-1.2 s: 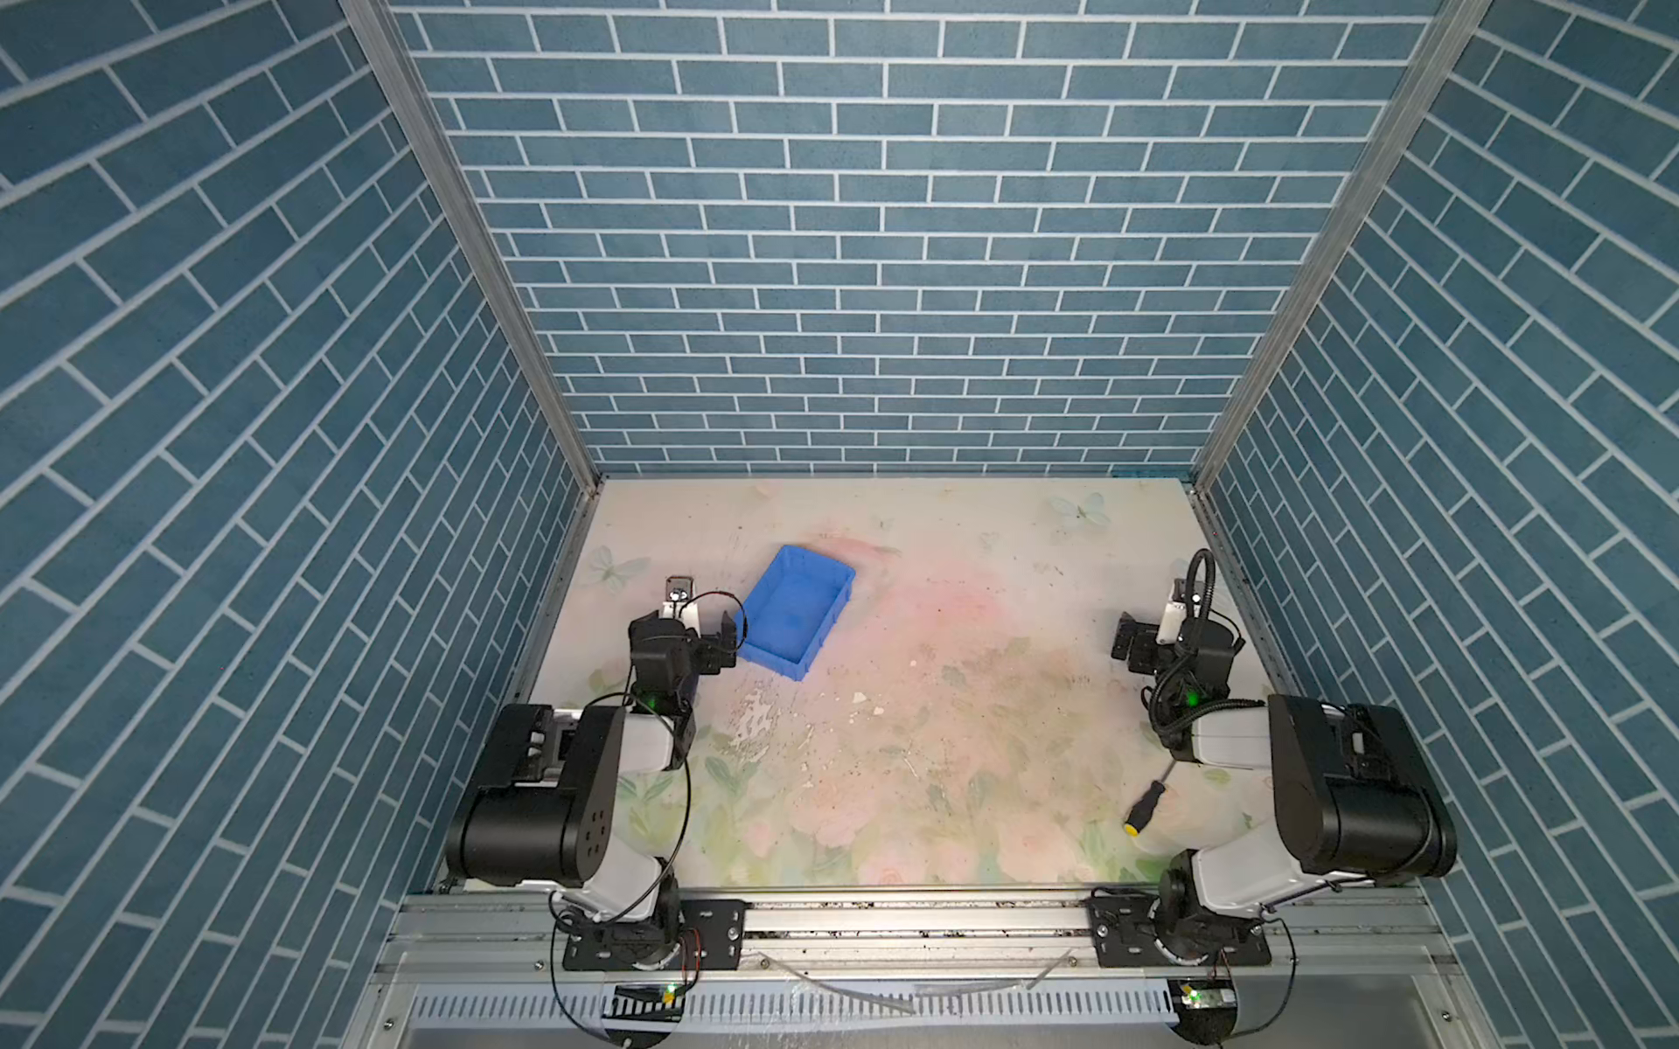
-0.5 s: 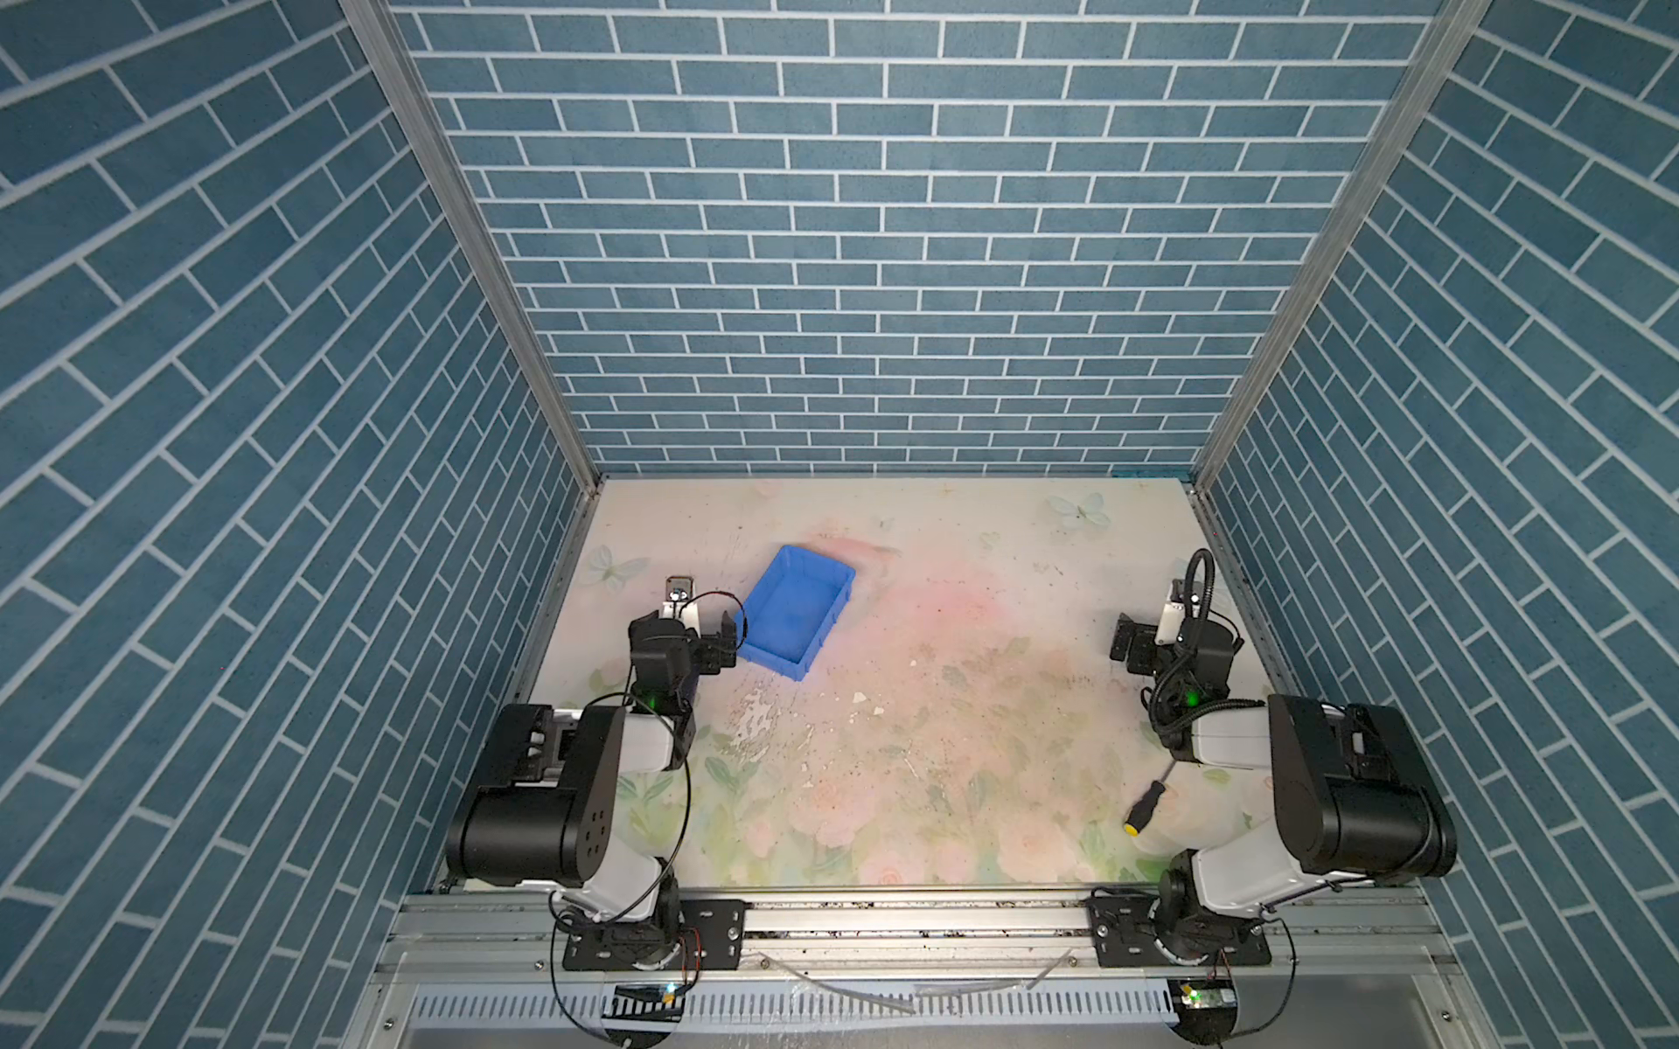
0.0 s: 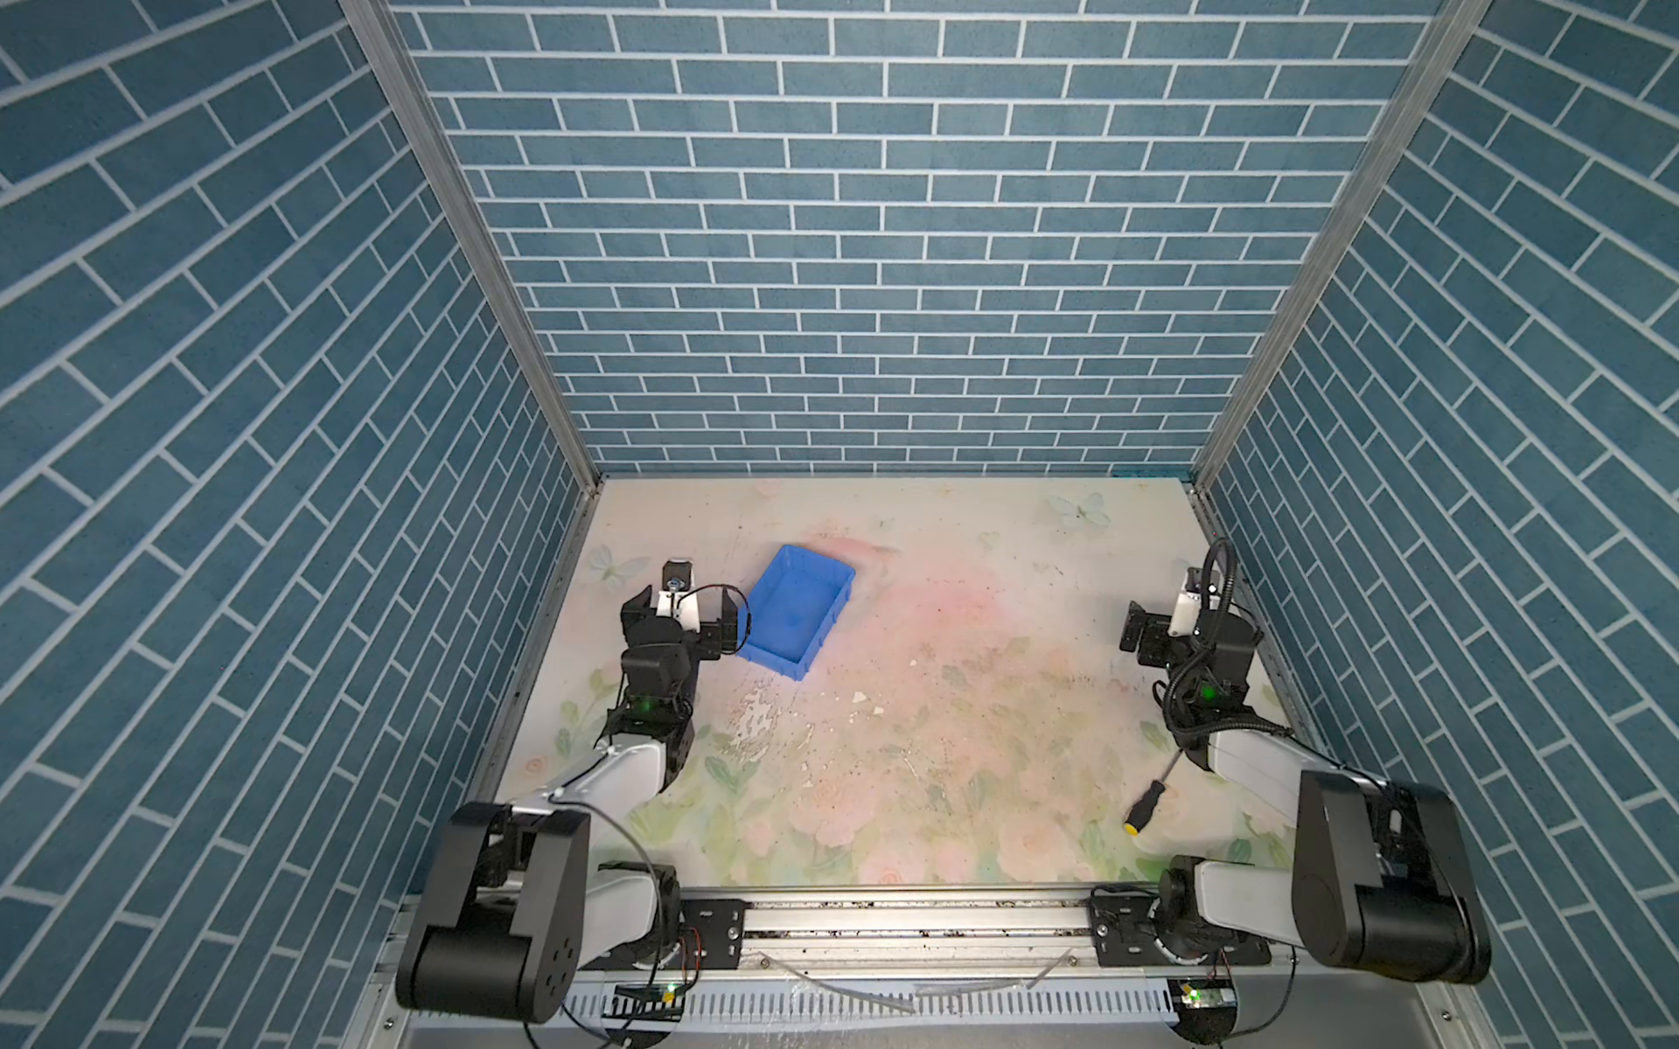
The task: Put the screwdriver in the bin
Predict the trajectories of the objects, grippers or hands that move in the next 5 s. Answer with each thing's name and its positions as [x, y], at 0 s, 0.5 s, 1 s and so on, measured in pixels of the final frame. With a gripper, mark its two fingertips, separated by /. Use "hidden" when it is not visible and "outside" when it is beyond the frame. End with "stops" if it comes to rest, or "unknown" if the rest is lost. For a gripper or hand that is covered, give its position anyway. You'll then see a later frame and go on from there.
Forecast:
black and yellow screwdriver: [1152, 795] [1152, 795] [1152, 795] [1152, 795] [1152, 795] [1152, 788] [1126, 723] [1067, 638] [989, 620] [950, 638] [931, 646]
left gripper: [645, 587]/[727, 590] [753, 579]/[813, 608] [879, 629]/[906, 689] [932, 665]/[949, 740] [934, 669]/[952, 742] [933, 666]/[949, 736] [933, 645]/[958, 706] [938, 624]/[977, 666] [940, 618]/[971, 637] [941, 609]/[955, 616] [935, 604]/[943, 610]
right gripper: [1131, 606]/[1209, 608] [1143, 612]/[1211, 623] [1144, 663]/[1205, 686] [1138, 728]/[1201, 766] [1134, 766]/[1193, 809] [1146, 770]/[1165, 783] [1120, 706]/[1132, 717] [1062, 629]/[1068, 643] [983, 612]/[987, 626] [946, 629]/[950, 639] [935, 631]/[931, 649]

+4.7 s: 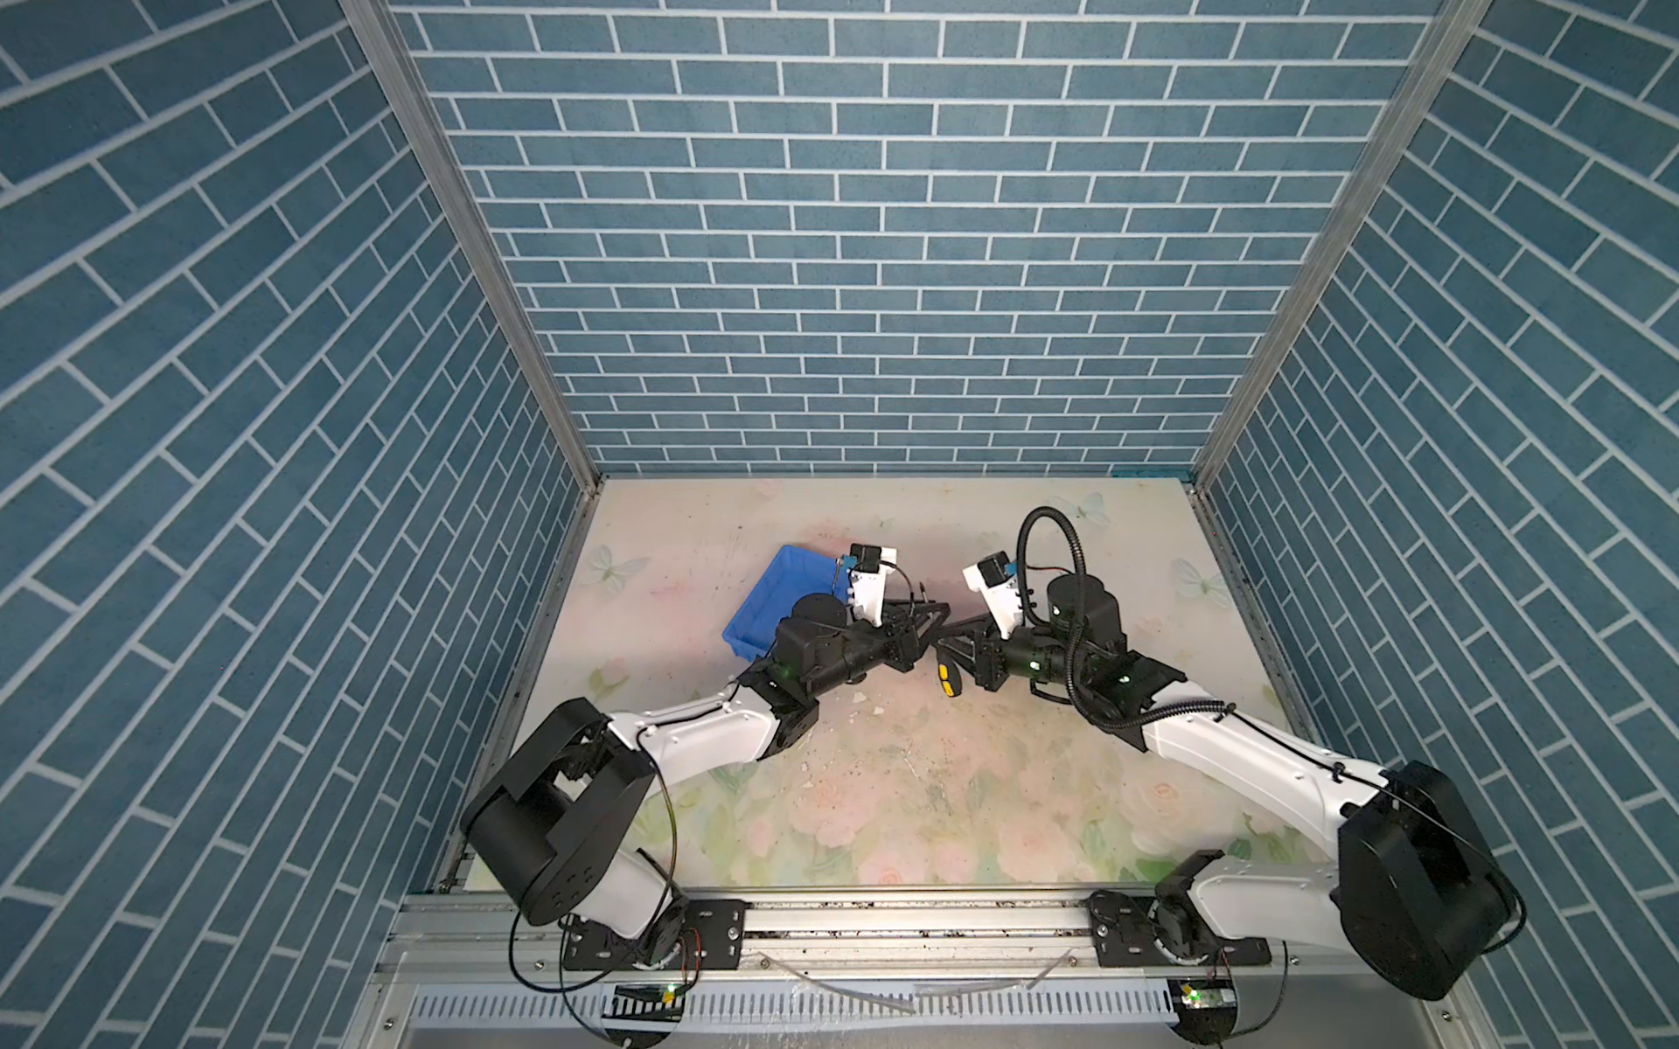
black and yellow screwdriver: [939, 648] [926, 646] [848, 611] [797, 613] stops
left gripper: [942, 606]/[950, 611] [931, 604]/[939, 609] [850, 575]/[858, 579] [795, 590]/[805, 590] [784, 601]/[797, 601] [774, 570]/[812, 565] [737, 564]/[790, 561] [672, 616]/[753, 619] [650, 623]/[731, 623] stops
right gripper: [937, 637]/[939, 648] [934, 626]/[926, 650] [941, 617]/[907, 653] [911, 619]/[875, 664] [907, 617]/[868, 662] [922, 597]/[877, 638] [1007, 593]/[963, 593] [1086, 606]/[1152, 611] [1112, 623]/[1185, 626] [1118, 625]/[1194, 625] [1120, 619]/[1196, 619]

